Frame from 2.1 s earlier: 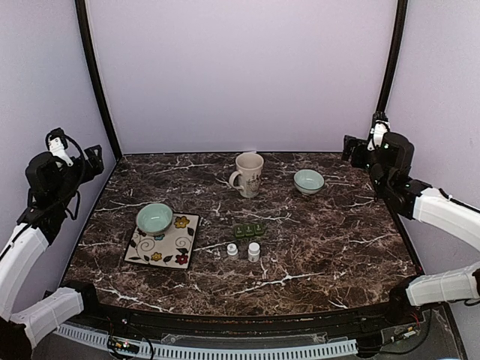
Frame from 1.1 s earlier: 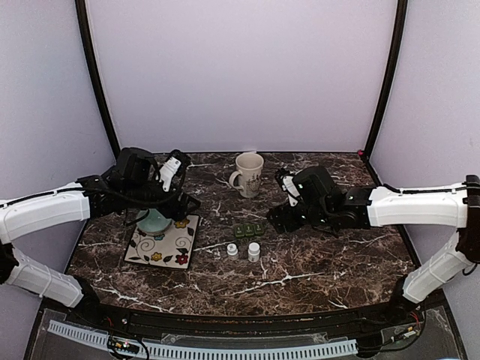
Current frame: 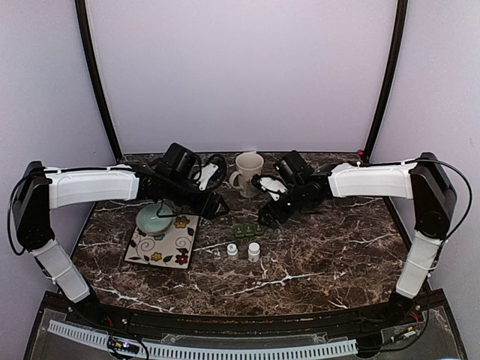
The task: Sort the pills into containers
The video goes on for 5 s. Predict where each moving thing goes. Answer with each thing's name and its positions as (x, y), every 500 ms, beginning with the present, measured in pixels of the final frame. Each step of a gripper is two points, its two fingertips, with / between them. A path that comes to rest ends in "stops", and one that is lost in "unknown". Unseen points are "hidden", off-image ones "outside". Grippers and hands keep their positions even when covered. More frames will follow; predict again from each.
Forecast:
green pill organizer: (249, 230) (249, 230) (249, 230) (249, 230) (249, 230) (249, 230) (249, 230) (249, 230) (250, 226) (253, 217) (255, 220)
robot's left gripper: (214, 204)/(228, 212) (225, 220)/(234, 224) (228, 217)/(238, 228) (236, 219)/(244, 232) (238, 221)/(245, 235) (236, 223)/(242, 237) (238, 225)/(243, 237) (239, 225)/(244, 236) (239, 222)/(244, 233) (243, 214)/(248, 225) (244, 217)/(248, 226)
robot's right gripper: (260, 222)/(276, 206) (258, 227)/(274, 214) (266, 216)/(285, 208) (272, 208)/(293, 203) (274, 207)/(295, 204) (276, 203)/(298, 200) (277, 201)/(298, 199) (277, 199)/(299, 197) (279, 196)/(300, 194) (285, 216)/(304, 210) (277, 218)/(294, 202)

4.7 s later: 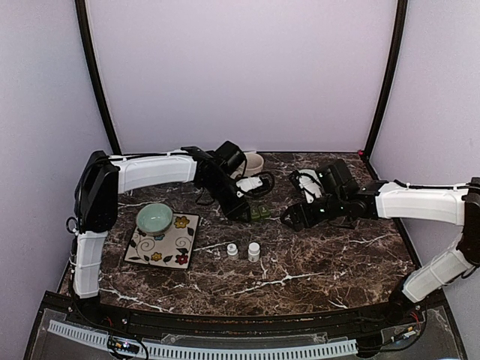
green pill organizer: (255, 214) (256, 223) (256, 223) (254, 222) stops
robot's left gripper: (244, 211)/(249, 221) (243, 222)/(247, 230) (245, 217)/(248, 224) (242, 219)/(245, 226) (242, 220)/(245, 228) stops
robot's right gripper: (281, 220)/(300, 210) (276, 220)/(293, 202) (270, 228)/(283, 206) (266, 227)/(278, 205) (263, 228)/(272, 209) (263, 225)/(268, 211) (263, 224)/(267, 212) (263, 226)/(267, 213) (263, 227)/(266, 217) (262, 224)/(265, 216) (262, 222)/(265, 216)

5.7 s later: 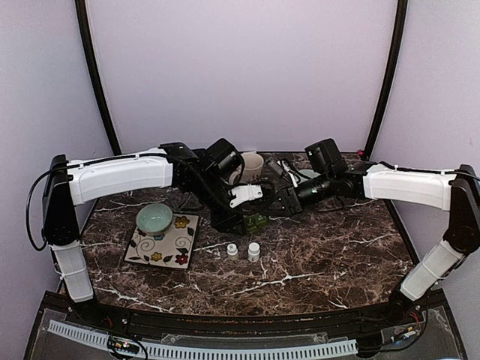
green pill organizer: (253, 222) (258, 221) (260, 220) (260, 220) (260, 218) (260, 214) (260, 211) (261, 208) stops
robot's left gripper: (241, 219)/(244, 232) (247, 217)/(249, 229) (249, 218)/(252, 229) (249, 220)/(251, 231) (247, 214)/(250, 226) (246, 210)/(250, 223) (246, 207)/(250, 220) (250, 203)/(254, 217) stops
robot's right gripper: (260, 212)/(263, 210) (263, 212)/(269, 206) (271, 210)/(277, 200) (270, 214)/(276, 204) (264, 212)/(271, 209) (265, 206)/(272, 206) (266, 205)/(274, 206) (267, 208)/(275, 209) (268, 207)/(272, 209) (268, 206)/(274, 209) (268, 201)/(274, 204)

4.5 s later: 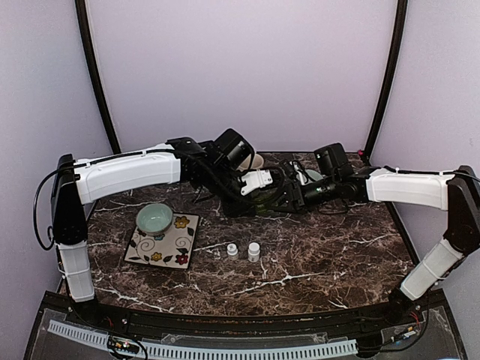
robot's left gripper: (250, 201)/(254, 215) (251, 202)/(254, 215) (250, 203)/(254, 216) (250, 203)/(253, 217) (250, 202)/(254, 216) (250, 204)/(254, 218) (253, 191)/(260, 211) (253, 190)/(262, 213) (249, 198)/(258, 221) (251, 196)/(260, 218) (257, 201)/(261, 215)

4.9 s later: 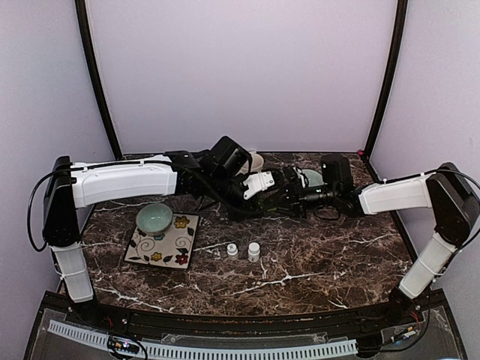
green pill organizer: (263, 207) (264, 208) (265, 207) (265, 206) (264, 206) (262, 205) (259, 205) (259, 213) (259, 220) stops
robot's left gripper: (257, 201)/(261, 215) (257, 204)/(261, 217) (258, 204)/(261, 217) (259, 202)/(263, 215) (256, 202)/(259, 215) (251, 205)/(254, 217) (256, 204)/(260, 214) (257, 219)/(260, 225) stops
robot's right gripper: (266, 203)/(267, 207) (265, 206)/(268, 211) (265, 205)/(268, 210) (261, 208)/(266, 213) (265, 210)/(271, 216) (276, 214)/(283, 216) (289, 209)/(299, 201) (284, 210)/(293, 197) (272, 222)/(279, 203) (270, 225)/(277, 206) (266, 222)/(271, 207)

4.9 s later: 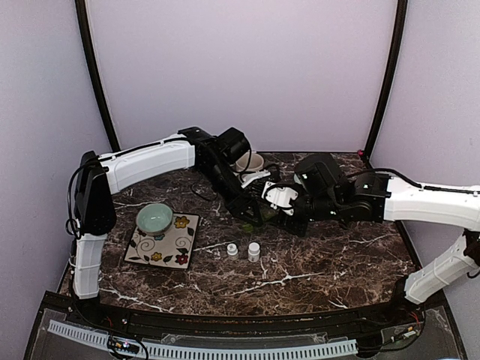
robot's right gripper: (267, 222)/(272, 206) (267, 222)/(270, 210) (268, 220)/(271, 210) (268, 218)/(269, 212) (270, 216)/(271, 212) (270, 214)/(272, 211) (271, 211)/(278, 199) (270, 217)/(276, 204) (268, 221)/(274, 206) (269, 220)/(271, 212) (267, 216)/(268, 213)

